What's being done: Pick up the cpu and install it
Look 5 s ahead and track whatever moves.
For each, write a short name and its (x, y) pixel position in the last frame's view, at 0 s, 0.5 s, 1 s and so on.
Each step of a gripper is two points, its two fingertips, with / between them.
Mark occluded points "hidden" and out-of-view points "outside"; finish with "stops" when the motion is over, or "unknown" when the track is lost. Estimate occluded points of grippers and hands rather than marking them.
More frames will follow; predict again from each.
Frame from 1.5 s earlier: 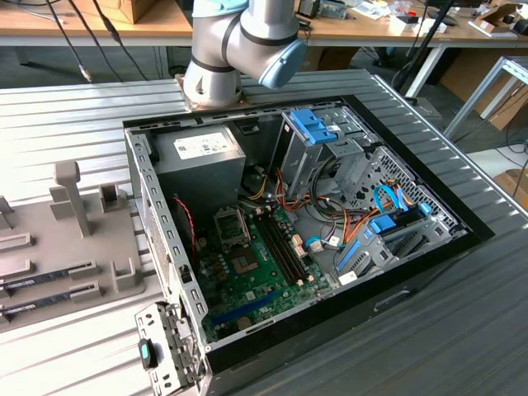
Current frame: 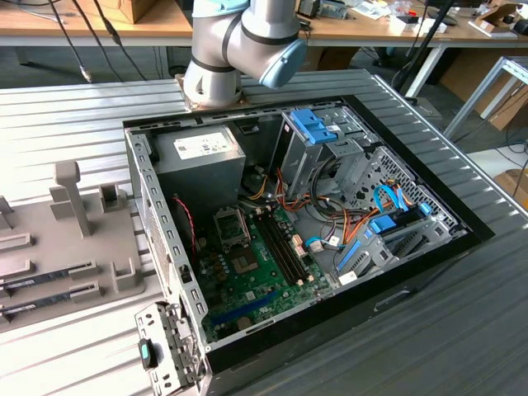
silver square CPU: hidden hidden hidden hidden hidden hidden hidden hidden (1, 129) (6, 128) (12, 128)
gripper: outside outside outside outside outside (1, 131)/outside (9, 131)/outside (16, 130)/outside (23, 129)/outside (28, 129)/outside (35, 128)/outside

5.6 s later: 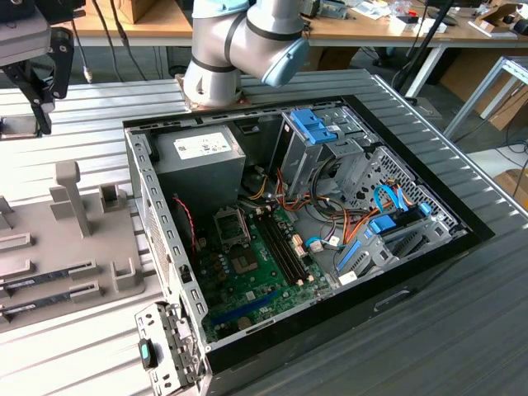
silver square CPU: (19, 127) (24, 127) (31, 126) (40, 125) (48, 125) (57, 124) (63, 123) (70, 122) (78, 122) (87, 121) (93, 121)
gripper: (43, 128)/(0, 131) (50, 127)/(7, 130) (57, 126)/(15, 130) (62, 126)/(21, 129) (71, 125)/(30, 128) (80, 124)/(40, 128) (86, 124)/(47, 127) (92, 123)/(53, 126) (99, 123)/(60, 126) (107, 122)/(70, 125) (114, 121)/(76, 124)

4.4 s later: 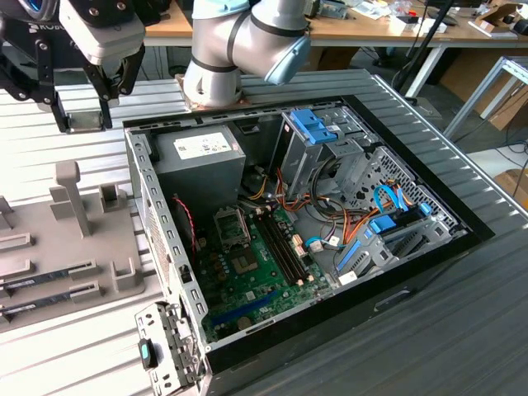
silver square CPU: (86, 121) (91, 121) (98, 121) (106, 120) (113, 119) (122, 118) (131, 118) (137, 118) (144, 117) (150, 117) (156, 116)
gripper: (106, 122)/(68, 125) (112, 122)/(75, 125) (120, 121)/(83, 124) (126, 120)/(90, 123) (135, 120)/(99, 123) (141, 119)/(106, 122) (148, 119)/(113, 122) (157, 118)/(123, 121) (163, 118)/(130, 120) (168, 118)/(135, 120) (173, 117)/(140, 120)

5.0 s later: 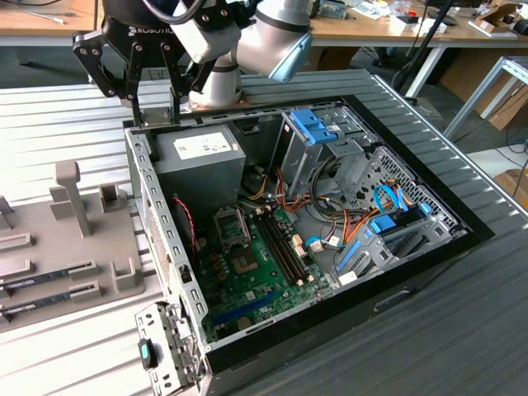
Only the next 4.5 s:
silver square CPU: (156, 116) (161, 116) (166, 116) (171, 116) (175, 116) (181, 115) (188, 115) (193, 115) (198, 115) (202, 115)
gripper: (173, 117)/(140, 120) (178, 117)/(145, 120) (182, 117)/(150, 119) (187, 117)/(155, 119) (192, 116)/(161, 119) (197, 116)/(166, 119) (202, 116)/(172, 118) (208, 116)/(178, 118) (213, 116)/(183, 118) (217, 115)/(188, 118)

